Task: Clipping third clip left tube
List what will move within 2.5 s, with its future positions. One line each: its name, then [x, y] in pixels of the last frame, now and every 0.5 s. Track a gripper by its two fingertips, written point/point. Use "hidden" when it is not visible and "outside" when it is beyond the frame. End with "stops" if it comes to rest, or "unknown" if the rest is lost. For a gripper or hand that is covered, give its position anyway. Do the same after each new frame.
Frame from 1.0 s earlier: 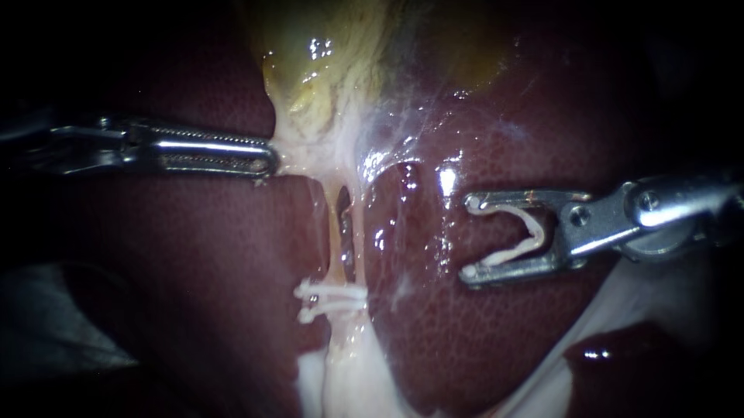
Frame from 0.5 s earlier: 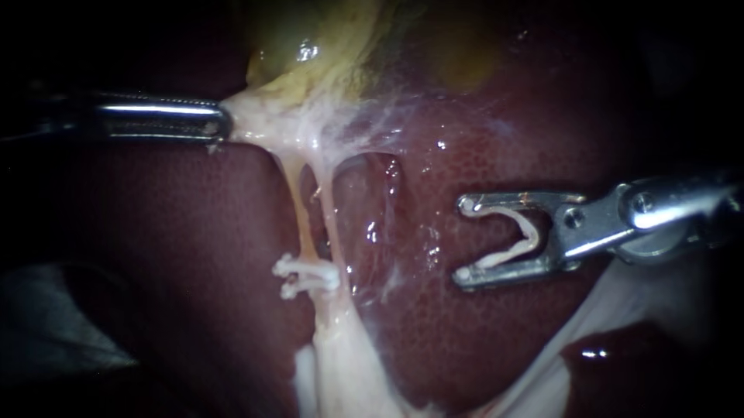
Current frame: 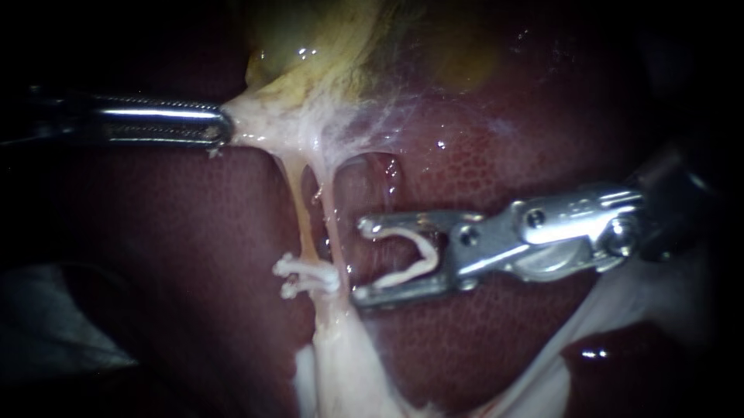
white surgical clip: [402, 257] [345, 226] [325, 225] [307, 232] [294, 231] [291, 223]
right gripper: [360, 226]/[352, 298] [309, 196]/[296, 261] [289, 197]/[282, 255] [267, 206]/[264, 263] [252, 217]/[251, 251] [249, 218]/[249, 234]

